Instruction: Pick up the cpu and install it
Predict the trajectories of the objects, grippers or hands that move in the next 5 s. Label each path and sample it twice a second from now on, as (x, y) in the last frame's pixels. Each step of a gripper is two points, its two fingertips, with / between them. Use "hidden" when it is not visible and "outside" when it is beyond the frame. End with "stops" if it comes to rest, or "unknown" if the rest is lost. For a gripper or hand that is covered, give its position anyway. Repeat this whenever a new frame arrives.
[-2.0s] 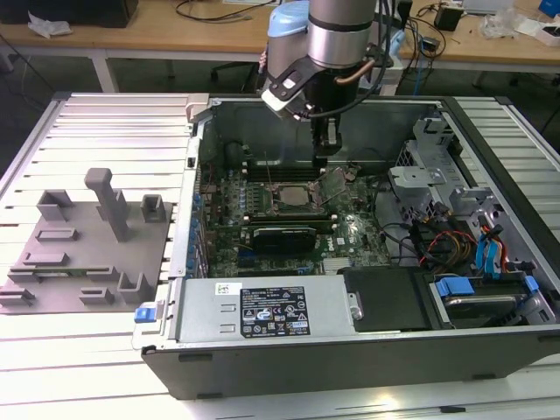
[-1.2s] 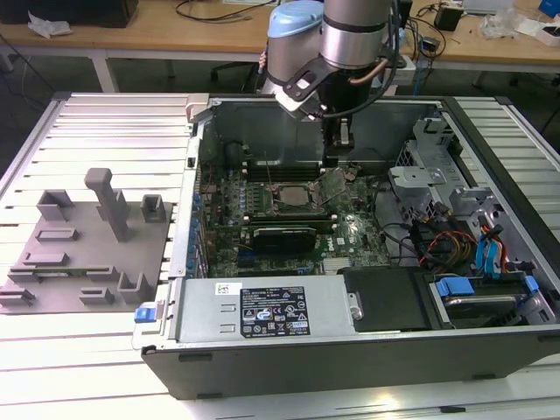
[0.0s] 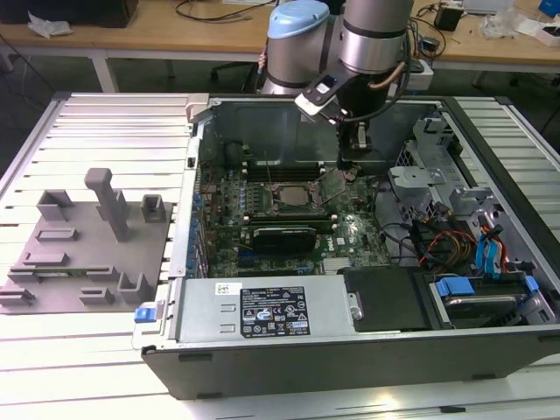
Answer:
metal CPU socket load plate: (331, 186) (331, 186) (331, 186) (331, 186) (330, 186) (329, 185) (328, 184) (324, 183) (318, 181) (311, 182) (297, 193)
gripper: (344, 169)/(344, 169) (353, 171)/(353, 171) (355, 177)/(355, 177) (355, 180)/(355, 179) (354, 180)/(354, 179) (350, 180)/(350, 179) (343, 180)/(343, 180) (337, 180)/(337, 179) (334, 180)/(334, 179) (327, 180)/(327, 179) (322, 179)/(322, 179)

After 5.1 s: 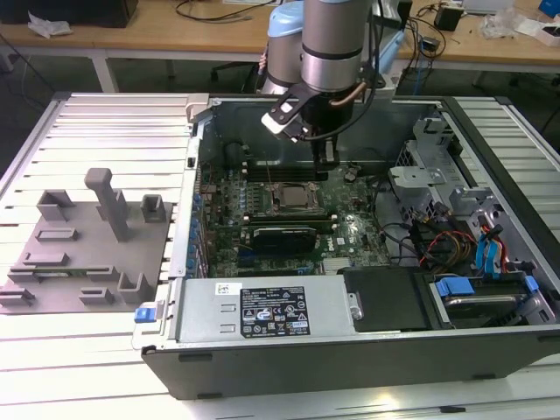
gripper: (321, 179)/(321, 179) (319, 179)/(319, 179) (314, 180)/(314, 180) (312, 180)/(312, 180) (306, 182)/(306, 181) (302, 183)/(302, 183) stops

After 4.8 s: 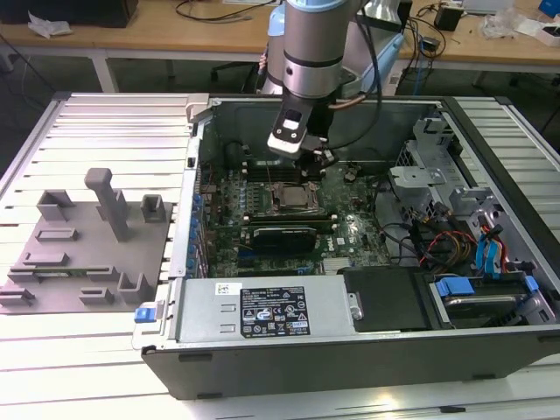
gripper: (302, 182)/(302, 182) (302, 182)/(302, 182) (302, 181)/(301, 181) (302, 181)/(301, 181) (301, 181)/(301, 181) (301, 181)/(301, 181) (301, 182)/(300, 182) (299, 185)/(299, 185) (295, 188)/(294, 188) (290, 191)/(290, 191) (290, 191)/(289, 191)

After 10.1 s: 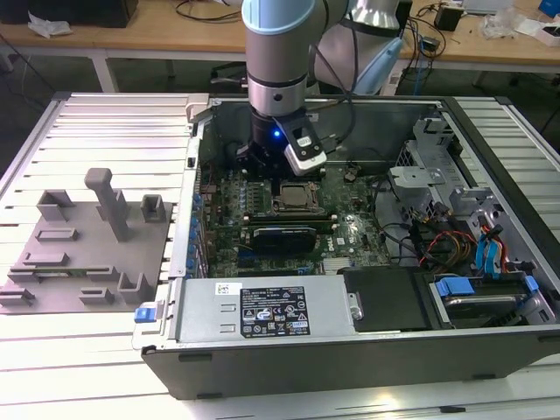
gripper: (277, 194)/(277, 194) (278, 190)/(277, 190) (293, 190)/(293, 190) (301, 189)/(301, 189) (302, 183)/(302, 183) (302, 182)/(302, 182) (302, 182)/(302, 182) (302, 182)/(302, 182) (304, 174)/(303, 174) stops

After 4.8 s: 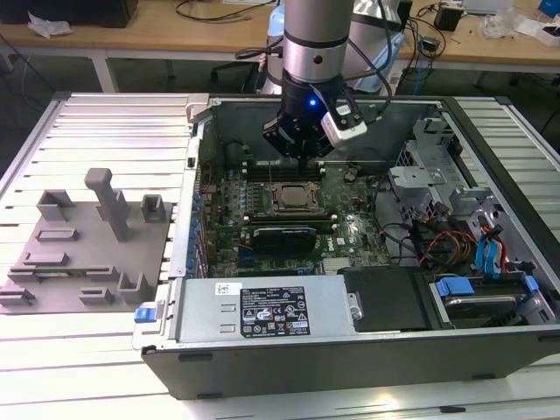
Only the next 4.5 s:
gripper: (302, 174)/(302, 174) (294, 174)/(294, 174) (283, 174)/(282, 174) (275, 174)/(274, 174) (267, 175)/(267, 175) (266, 174)/(266, 174) (263, 169)/(262, 169) (262, 161)/(261, 161) stops

